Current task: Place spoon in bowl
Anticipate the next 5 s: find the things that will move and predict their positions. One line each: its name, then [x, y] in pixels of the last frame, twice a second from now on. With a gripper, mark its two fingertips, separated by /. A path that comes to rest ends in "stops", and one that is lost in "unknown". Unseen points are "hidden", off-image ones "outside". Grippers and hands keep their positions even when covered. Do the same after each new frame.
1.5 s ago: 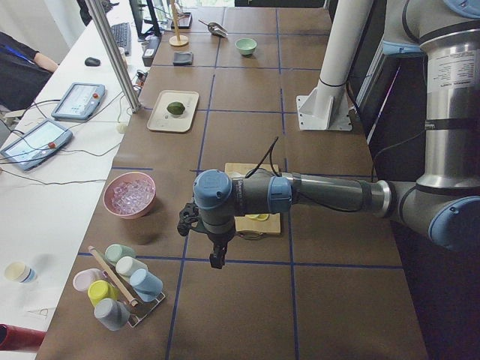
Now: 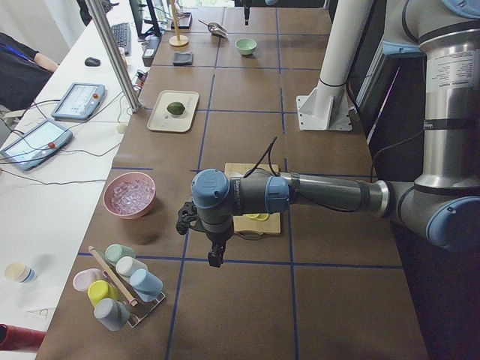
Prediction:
green bowl: [246, 47] [246, 47] [246, 47] [244, 47] [238, 51] [230, 65] [234, 90] [236, 101] [236, 104] stops
robot's left gripper: [220, 263]/[228, 235] [220, 263]/[228, 235] [221, 263]/[228, 236] [221, 263]/[228, 235] [221, 262]/[228, 234] [221, 261]/[229, 234] [220, 261]/[228, 233] [221, 261]/[229, 233] [221, 261]/[229, 234] [221, 253]/[230, 227] [211, 242]/[223, 217]
robot's right gripper: [246, 29]/[246, 23] [246, 41]/[246, 35] [245, 44]/[245, 40] [245, 44]/[245, 43] [237, 43]/[237, 42] [230, 61]/[230, 61] [238, 87]/[238, 87] [241, 97]/[241, 96] [240, 100]/[243, 97] [232, 88]/[237, 80] [220, 57]/[222, 49]

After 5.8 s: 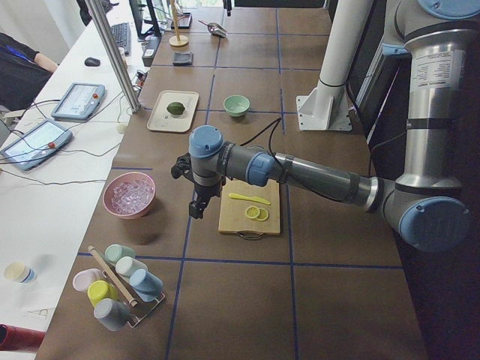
white spoon: hidden hidden [246, 177] [246, 177] [246, 177] [246, 177] [246, 176] [247, 170] [246, 143] [246, 116] [245, 97]
robot's left gripper: [202, 213]/[218, 194] [215, 193]/[224, 174] [228, 186]/[234, 169] [238, 185]/[242, 169] [243, 185]/[247, 171] [245, 184]/[247, 174] [246, 179]/[247, 177] [247, 174]/[248, 171] [246, 139]/[247, 137] [248, 108]/[248, 106] [246, 100]/[246, 98]
robot's right gripper: [232, 14]/[229, 7] [249, 6]/[246, 0] stops

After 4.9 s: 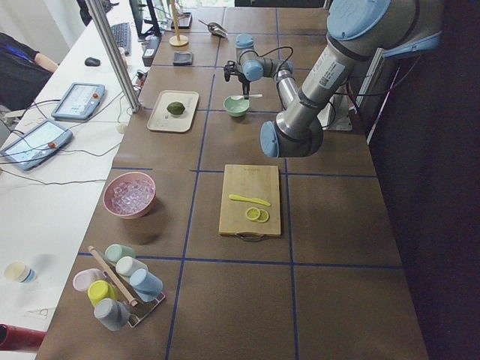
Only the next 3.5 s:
robot's left gripper: [247, 100]/[247, 98] [244, 101]/[244, 99] [239, 102]/[240, 93] [227, 109]/[231, 96] [204, 135]/[211, 120] [193, 183]/[202, 165] [203, 232]/[211, 208] [223, 259]/[229, 232]

